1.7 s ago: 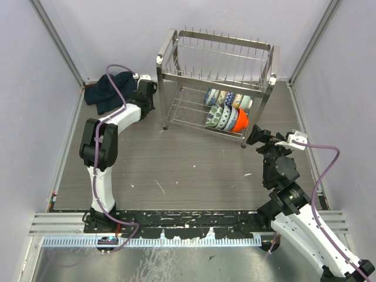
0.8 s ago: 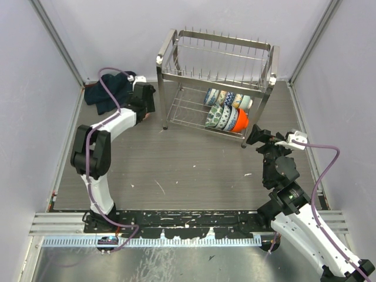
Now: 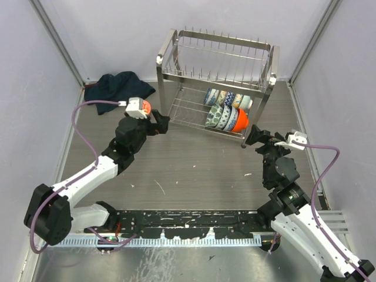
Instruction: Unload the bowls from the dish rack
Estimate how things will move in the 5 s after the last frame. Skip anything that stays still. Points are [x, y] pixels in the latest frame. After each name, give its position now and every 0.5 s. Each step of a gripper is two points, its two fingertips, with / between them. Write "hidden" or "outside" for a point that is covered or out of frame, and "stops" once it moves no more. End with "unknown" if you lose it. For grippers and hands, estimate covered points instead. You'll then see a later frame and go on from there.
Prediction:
robot's left gripper: [150, 117]/[168, 117] [187, 117]/[202, 121] [203, 109]/[216, 112] [208, 111]/[217, 113] [211, 113]/[218, 114] [213, 112]/[218, 113] [215, 113]/[218, 114] stops

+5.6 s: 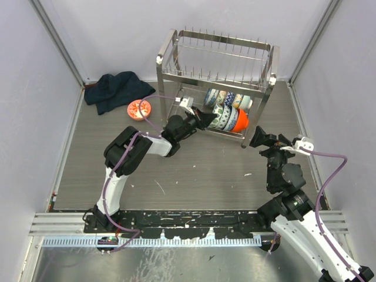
green leaf-patterned bowl: [215, 115] [214, 114] [214, 112] [213, 111] [207, 111] [189, 113] [152, 115] [128, 108] [128, 98] [133, 100] [135, 102]
robot's left gripper: [215, 113]/[215, 113] [213, 113]/[213, 113] [212, 110]/[212, 110] [211, 111]/[211, 111] [208, 106]/[208, 106] [194, 111]/[194, 111] [158, 122]/[158, 122] [141, 108]/[141, 108] [141, 95]/[141, 95] [143, 95]/[143, 95] [146, 99]/[146, 99]

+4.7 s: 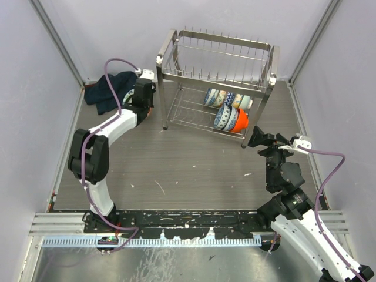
green leaf-patterned bowl: [134, 100] [136, 103] [138, 106] [138, 108] [138, 108] [138, 108] hidden [138, 108] stops
robot's left gripper: [145, 97]/[145, 97] [146, 100]/[146, 100] [147, 103]/[147, 103] [145, 105]/[150, 106] [140, 104]/[153, 105] [127, 95]/[144, 92] [154, 121]/[174, 122] [203, 127]/[218, 131] [213, 111]/[224, 114] [218, 112]/[226, 114] [222, 115]/[227, 115]

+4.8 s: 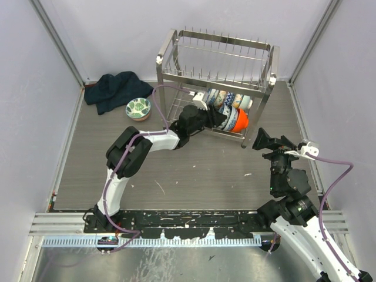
white bowl with blue floral pattern: [222, 118] [222, 118] [222, 118] [219, 119] [219, 118] [219, 116] [219, 114] [218, 111] [219, 110] [218, 114] hidden
robot's left gripper: [220, 115]/[226, 116] [224, 116]/[226, 116] [225, 115]/[225, 115] [222, 117]/[222, 117] [221, 116]/[221, 116] [220, 112]/[220, 112] [219, 111]/[219, 111] [216, 107]/[216, 107] [219, 107]/[219, 107] [220, 111]/[220, 111] [206, 120]/[206, 120]

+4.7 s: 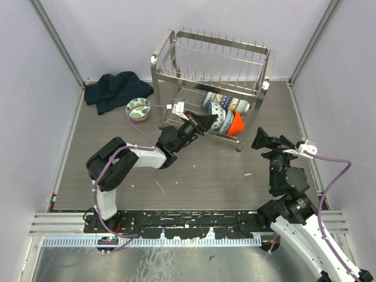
white bowl with blue floral pattern: [217, 116] hidden hidden hidden hidden hidden [134, 101] [137, 103] [138, 106] stops
robot's left gripper: [216, 114]/[216, 114] [191, 119]/[191, 119] [146, 125]/[146, 125] [134, 107]/[134, 107] [136, 97]/[136, 97] [141, 90]/[141, 90] [144, 97]/[144, 97] [147, 100]/[147, 100] [147, 102]/[147, 102] [145, 103]/[149, 103] [141, 101]/[151, 100]

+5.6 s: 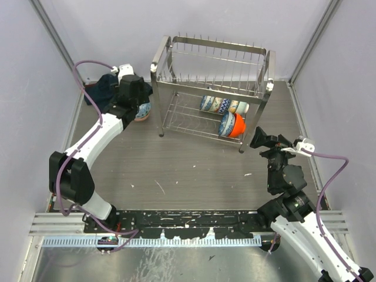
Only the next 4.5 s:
steel dish rack with bowls: [212, 90] [212, 90] [212, 90] [212, 90] [213, 89] [221, 85] [224, 83] stops
robot's left gripper: [126, 98]/[142, 94] [123, 107]/[141, 102] [139, 108]/[155, 106] [147, 110]/[162, 109] [154, 105]/[169, 105] [163, 97]/[177, 97] [164, 95]/[179, 95] [148, 101]/[165, 100] [162, 114]/[179, 115] [207, 122]/[221, 126]
robot's right gripper: [257, 127]/[278, 134] [250, 126]/[272, 133] [247, 126]/[269, 132] [250, 123]/[272, 130] [250, 121]/[271, 127] [255, 118]/[276, 125] [257, 118]/[278, 126] [258, 118]/[279, 125] [265, 118]/[286, 126] [265, 121]/[287, 129]

